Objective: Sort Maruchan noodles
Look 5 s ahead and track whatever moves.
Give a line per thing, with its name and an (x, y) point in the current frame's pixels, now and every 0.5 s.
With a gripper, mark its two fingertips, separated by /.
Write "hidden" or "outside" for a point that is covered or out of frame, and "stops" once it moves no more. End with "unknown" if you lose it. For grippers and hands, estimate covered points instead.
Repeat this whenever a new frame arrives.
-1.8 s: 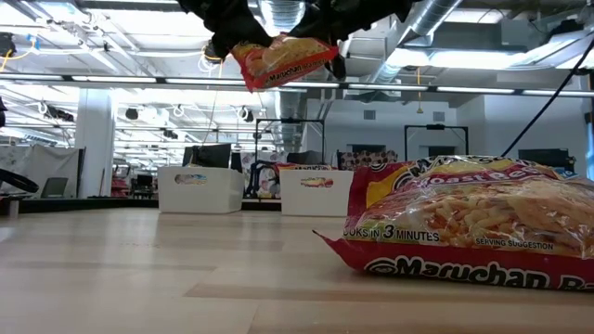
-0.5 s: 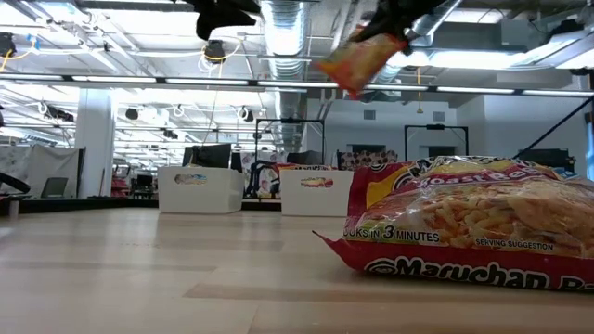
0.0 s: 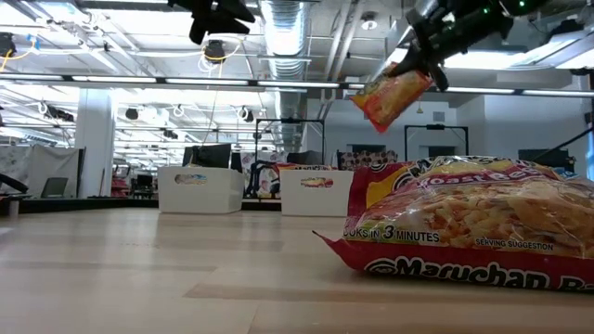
orange-red noodle packet: (391, 96) (402, 136) (412, 161) (414, 172) (413, 173) (414, 175) (414, 175) (414, 175) hidden hidden hidden
robot's left gripper: (249, 31)/(254, 22) (249, 31)/(253, 23) (247, 33)/(252, 26) (246, 36)/(251, 29) (245, 39)/(251, 31) (245, 38)/(251, 31) (245, 38)/(251, 31) (245, 39)/(251, 31) (245, 39)/(251, 31) (243, 43)/(248, 36) (243, 44)/(248, 36)
robot's right gripper: (387, 76)/(387, 76) (396, 117)/(397, 117) (401, 140)/(401, 140) (397, 160)/(399, 162) (397, 139)/(406, 147) (403, 102)/(409, 115) (410, 125)/(420, 135) (407, 160)/(419, 167) (408, 181)/(419, 183) (403, 176)/(414, 178) (397, 144)/(407, 148)

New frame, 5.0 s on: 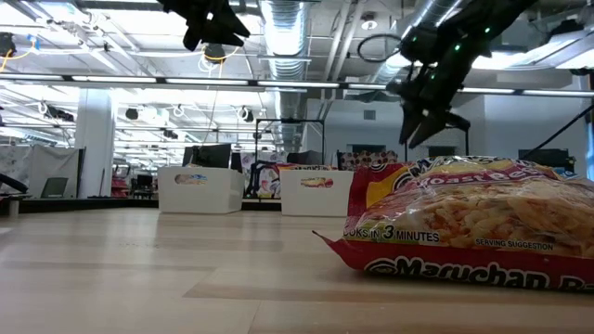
robot's left gripper: (243, 44)/(248, 36) (224, 29)/(228, 19) (217, 21)/(218, 5) (209, 15)/outside (200, 15)/outside stops
robot's right gripper: (397, 144)/(407, 148) (380, 74)/(386, 89) (401, 25)/(408, 56) (549, 36)/(569, 65) outside outside outside outside outside outside outside

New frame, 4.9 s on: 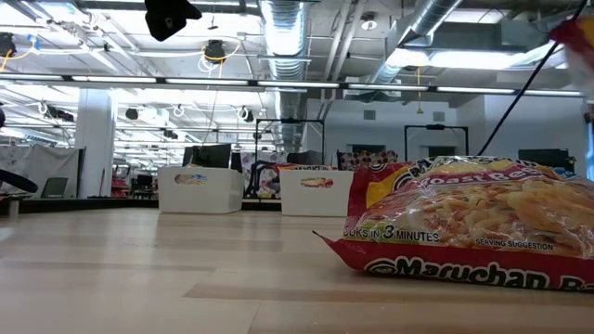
dark red roast beef noodle packet: (588, 58) (475, 78) (362, 99) (324, 102) (314, 129) (317, 152) (320, 169) (319, 173) (322, 175) (322, 175) (321, 180)
robot's left gripper: (200, 15)/outside (200, 15)/outside (202, 20)/(199, 2) (202, 20)/(199, 2) (204, 28)/(203, 13) (204, 30)/(204, 14) (204, 31)/(205, 15) (204, 31)/(205, 15) (204, 31)/(205, 15) (205, 34)/(207, 20) (205, 36)/(208, 21)
robot's right gripper: outside (481, 51)/(481, 51) (363, 80)/(363, 80) (321, 83)/(321, 83) (317, 113)/(317, 113) (317, 137)/(317, 137) (318, 150)/(318, 150) (310, 155)/(310, 155) (311, 155)/(317, 155) (307, 119)/(315, 127) (306, 150)/(315, 157)

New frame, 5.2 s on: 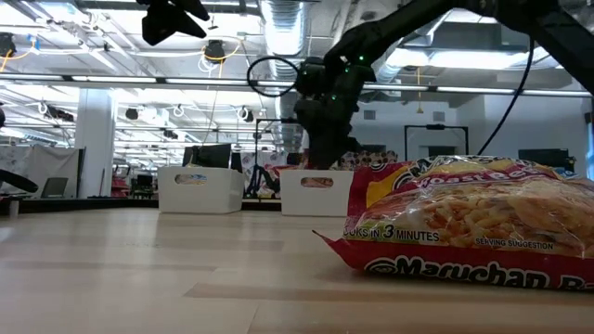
blue noodle packet: (518, 199) (518, 199) (518, 199) (518, 199) (518, 199) (518, 199) (518, 199) (521, 199) (521, 200) (495, 193) (409, 144)
robot's left gripper: (205, 36)/(208, 21) (205, 37)/(208, 24) (205, 38)/(208, 25) (204, 38)/(208, 24) (203, 33)/(204, 17) (194, 40)/(195, 25) (190, 44)/(191, 29) (191, 44)/(191, 29) (191, 45)/(192, 31) (191, 46)/(192, 32) (192, 49)/(194, 37)
robot's right gripper: (310, 167)/(319, 173) (301, 177)/(311, 181) (297, 168)/(306, 173) (310, 118)/(317, 125) (368, 61)/(376, 74) (445, 87)/(449, 103) (485, 127)/(492, 145) (504, 166)/(506, 182) (530, 205)/(529, 216) (515, 196)/(515, 196) (416, 123)/(416, 123)

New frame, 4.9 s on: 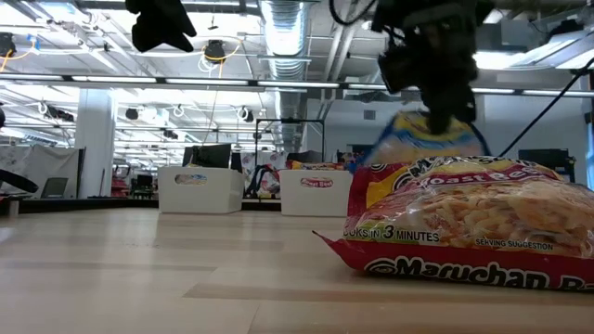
blue noodle packet: (423, 154) (354, 103) (334, 67) (329, 59) (326, 67) (331, 73) (321, 63) (317, 59) (318, 61) (316, 59) (289, 60)
robot's left gripper: (192, 49)/(194, 36) (197, 54)/(201, 38) (250, 55)/(257, 28) (286, 55)/(290, 27) (308, 67)/(310, 37) (313, 68)/(313, 36) (313, 68)/(313, 36) (314, 60)/(314, 36) (315, 57)/(316, 44) (310, 57)/(310, 46) (285, 56)/(286, 47)
robot's right gripper: (434, 138)/(434, 138) (371, 89)/(371, 89) (351, 56)/(351, 57) (347, 48)/(347, 48) (342, 63)/(342, 64) (337, 63)/(337, 63) (329, 49)/(329, 50) (326, 46)/(326, 47) (327, 46)/(327, 52) (329, 38)/(330, 56) (339, 11)/(339, 27)

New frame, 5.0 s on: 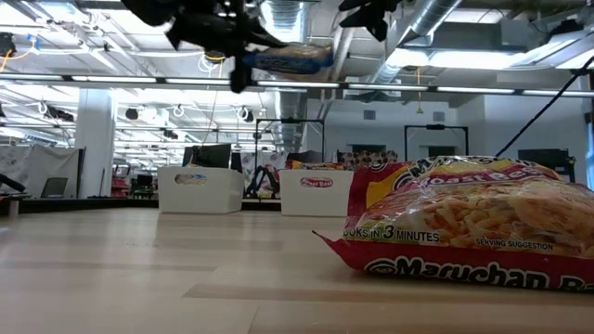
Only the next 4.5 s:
blue noodle packet: (289, 60) (228, 58) (188, 98) (188, 139) (200, 153) (206, 162) (211, 167) stops
robot's left gripper: (285, 56)/(286, 47) (222, 51)/(225, 44) (184, 86)/(188, 80) (182, 127)/(189, 122) (192, 148)/(198, 145) (200, 160)/(207, 156) (194, 173)/(207, 161) (198, 154)/(208, 139) (192, 113)/(199, 93) (199, 75)/(206, 59)

